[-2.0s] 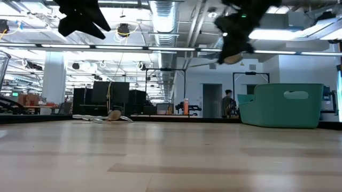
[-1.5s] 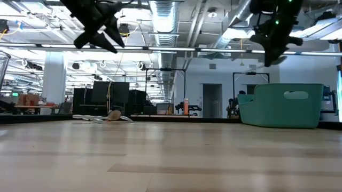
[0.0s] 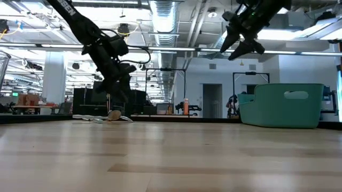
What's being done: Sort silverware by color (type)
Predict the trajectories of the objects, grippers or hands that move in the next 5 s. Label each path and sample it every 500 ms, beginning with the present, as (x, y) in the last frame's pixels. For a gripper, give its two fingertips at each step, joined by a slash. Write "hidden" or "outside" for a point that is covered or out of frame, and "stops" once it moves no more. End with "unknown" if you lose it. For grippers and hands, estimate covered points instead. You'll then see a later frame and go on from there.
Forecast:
wooden spoon with red handle: (113, 116) (113, 116) (113, 116) (113, 116) (114, 114) (116, 111) (135, 87) (167, 50) (194, 20) (201, 19) (208, 17)
robot's left gripper: (126, 101)/(132, 98) (116, 102)/(124, 99) (124, 91)/(132, 89) (115, 105)/(119, 106) (111, 113)/(115, 116) (123, 114)/(123, 115) (142, 73)/(142, 73) (170, 6)/(170, 6) outside outside outside
robot's right gripper: (220, 53)/(228, 60) (220, 54)/(229, 61) (221, 54)/(229, 61) (216, 62)/(225, 69) (215, 63)/(224, 71) (215, 63)/(224, 71) (212, 60)/(221, 69) (191, 26)/(194, 37) (187, 15)/(189, 22) (190, 4)/(192, 12) (185, 8)/(185, 16)

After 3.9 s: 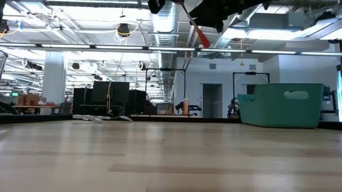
wooden spoon with red handle: (192, 20) (199, 19) (207, 17) (214, 16) (309, 4) hidden hidden hidden hidden hidden hidden
robot's left gripper: outside outside outside outside (169, 18)/(173, 14) (166, 23)/(170, 18) (157, 31)/(162, 27) (142, 58)/(147, 56) (115, 98)/(120, 98) (105, 105)/(111, 105) (106, 110)/(110, 112)
robot's right gripper: (188, 16)/(190, 24) (189, 11)/(191, 17) (185, 6)/(185, 15) (192, 13)/(192, 13) (268, 23)/(268, 23) outside outside outside (294, 6)/(300, 21) (262, 16)/(268, 29) (258, 17)/(265, 30)

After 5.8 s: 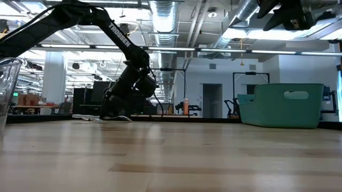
long silver-white fork: (102, 117) (106, 107) (138, 74) (177, 35) (203, 10) (209, 13) (223, 20) hidden hidden hidden hidden
robot's left gripper: (99, 115)/(99, 116) (99, 110)/(99, 110) (137, 73)/(138, 73) (181, 28)/(181, 28) outside (200, 2)/(200, 1) (161, 54)/(165, 51) (135, 79)/(140, 79) (121, 94)/(129, 94) (101, 104)/(112, 105) (89, 104)/(100, 106)
robot's right gripper: (258, 18)/(265, 31) (259, 18)/(265, 31) (249, 26)/(257, 37) (215, 8)/(221, 22) outside/(204, 4) (198, 0)/(198, 1) (236, 45)/(237, 45) (272, 69)/(274, 69) (268, 71)/(282, 71) (260, 69)/(274, 70) (257, 68)/(271, 70)

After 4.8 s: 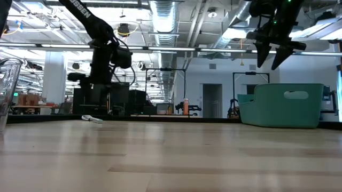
robot's left gripper: (90, 103)/(100, 105) (92, 104)/(105, 105) (88, 119)/(101, 119) (87, 124)/(98, 123) (92, 124)/(94, 124) (142, 85)/(143, 84) (176, 22)/(176, 19) (180, 1)/outside (180, 2)/outside (180, 7)/(179, 5) (175, 32)/(176, 30)
robot's right gripper: (258, 68)/(272, 71) (256, 67)/(270, 70) (254, 64)/(267, 67) (253, 63)/(266, 67) (251, 61)/(264, 66) (221, 36)/(231, 50) outside/(205, 10) outside/(192, 2) outside/(185, 5) outside/(179, 1) (201, 26)/(201, 27)

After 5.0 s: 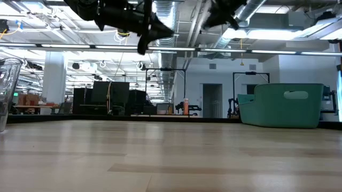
robot's left gripper: (175, 32)/(176, 30) (166, 53)/(167, 51) (162, 50)/(163, 48) (143, 19)/(144, 17) (132, 19)/(132, 19) outside outside (107, 13)/(107, 13) (102, 32)/(102, 32) (88, 28)/(88, 28) (88, 28)/(88, 28)
robot's right gripper: (201, 26)/(201, 27) (260, 54)/(262, 54) (266, 78)/(272, 78) (225, 15)/(230, 23) outside outside outside outside (287, 13)/(287, 13) (282, 18)/(282, 19) (288, 20)/(287, 21)

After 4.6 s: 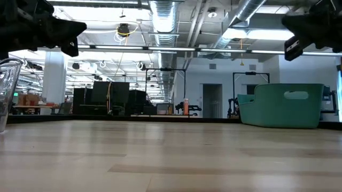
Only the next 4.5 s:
robot's left gripper: (86, 28)/(86, 28) (86, 27)/(86, 27) (81, 30)/(81, 30) (84, 30)/(84, 30) (85, 32)/(85, 32) (89, 46)/(89, 46) stops
robot's right gripper: (283, 20)/(282, 21) (288, 20)/(287, 21) (299, 8)/(298, 9) (298, 11)/(297, 12) (289, 21)/(286, 23) (289, 33)/(286, 35) (289, 41)/(286, 43) stops

